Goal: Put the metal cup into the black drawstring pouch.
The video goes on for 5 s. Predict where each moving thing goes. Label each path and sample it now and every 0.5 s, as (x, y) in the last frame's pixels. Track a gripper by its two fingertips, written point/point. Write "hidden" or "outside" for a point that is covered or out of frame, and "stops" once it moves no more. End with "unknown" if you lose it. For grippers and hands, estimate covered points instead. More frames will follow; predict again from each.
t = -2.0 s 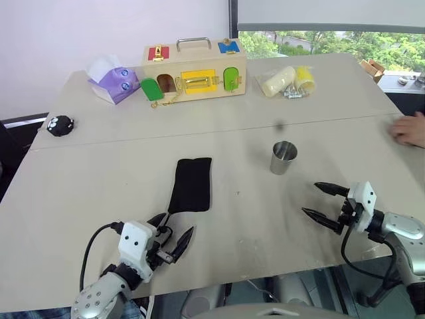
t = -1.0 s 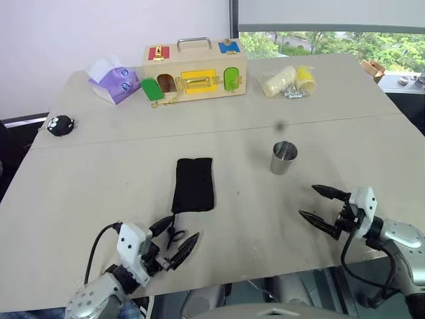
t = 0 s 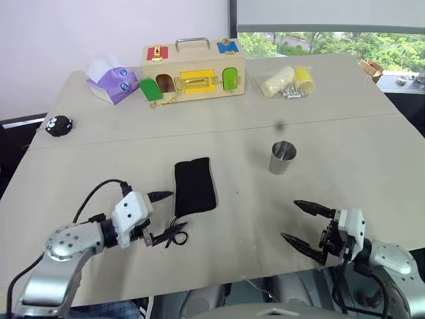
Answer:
black drawstring pouch: (195, 187) (195, 185) (198, 171) (203, 154) (205, 146) (216, 146) (222, 128) (219, 134) (226, 135) (229, 144) (230, 146)
metal cup: (283, 158) (283, 158) (283, 158) (283, 158) (294, 163) (253, 157) (240, 145) (248, 130) (240, 139) (239, 145) (240, 147)
left gripper: (174, 193)/(188, 223) (184, 188)/(194, 213) (194, 179)/(196, 193) (203, 159)/(205, 164) (205, 150)/(207, 154) (220, 147)/(222, 151) (235, 140)/(236, 143) (237, 141)/(239, 145) (234, 134)/(236, 136) (238, 136)/(240, 138) (238, 137)/(240, 139)
right gripper: (294, 201)/(280, 233) (295, 200)/(280, 231) (293, 187)/(278, 217) (287, 154)/(273, 186) (293, 163)/(284, 174) (250, 159)/(242, 165) (238, 148)/(230, 153) (240, 132)/(233, 132) (233, 142)/(225, 146) (235, 150)/(228, 156) (238, 153)/(232, 159)

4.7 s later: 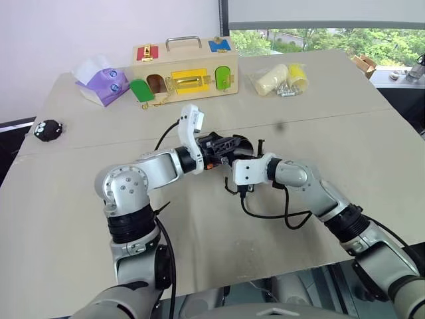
black drawstring pouch: (229, 146) (230, 146) (231, 146) (231, 145) (229, 144) (229, 143) (229, 142) (230, 141) (230, 138) (247, 136) (269, 133)
metal cup: (238, 147) (241, 148) (244, 148) (245, 149) (242, 150) (240, 149) (239, 145) (239, 141) (239, 138) (238, 138) hidden
left gripper: (239, 138)/(241, 140) (238, 136)/(240, 138) (237, 134)/(239, 137) (237, 133)/(239, 136) (242, 136)/(244, 139) (243, 136)/(245, 139) (238, 131)/(241, 134) (235, 126)/(238, 130) (234, 124)/(236, 127) (237, 121)/(240, 123) (240, 109)/(250, 110)
right gripper: (236, 152)/(229, 159) (240, 153)/(233, 160) (244, 154)/(238, 161) (246, 154)/(240, 161) (242, 154)/(237, 159) (244, 156)/(237, 164) (254, 162)/(239, 176) (255, 166)/(239, 182) (259, 156)/(251, 164) (283, 92)/(279, 96) (278, 34)/(273, 40)

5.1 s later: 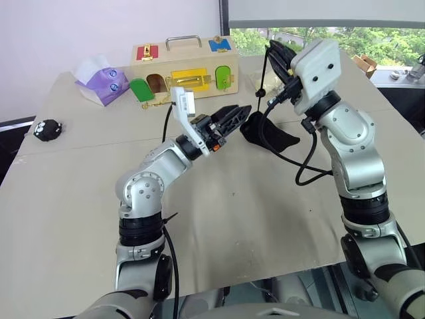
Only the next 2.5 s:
black drawstring pouch: (268, 134) (268, 135) (263, 135) (263, 140) (262, 149) (241, 162)
left gripper: (239, 105)/(252, 106) (245, 100)/(257, 102) (250, 102)/(259, 105) (253, 113)/(263, 119) (243, 126)/(257, 135) (181, 169)/(196, 176)
right gripper: (270, 40)/(266, 46) (258, 48)/(254, 54) (258, 35)/(254, 42) (271, 7)/(266, 18) (266, 50)/(260, 60) (292, 130)/(278, 147)

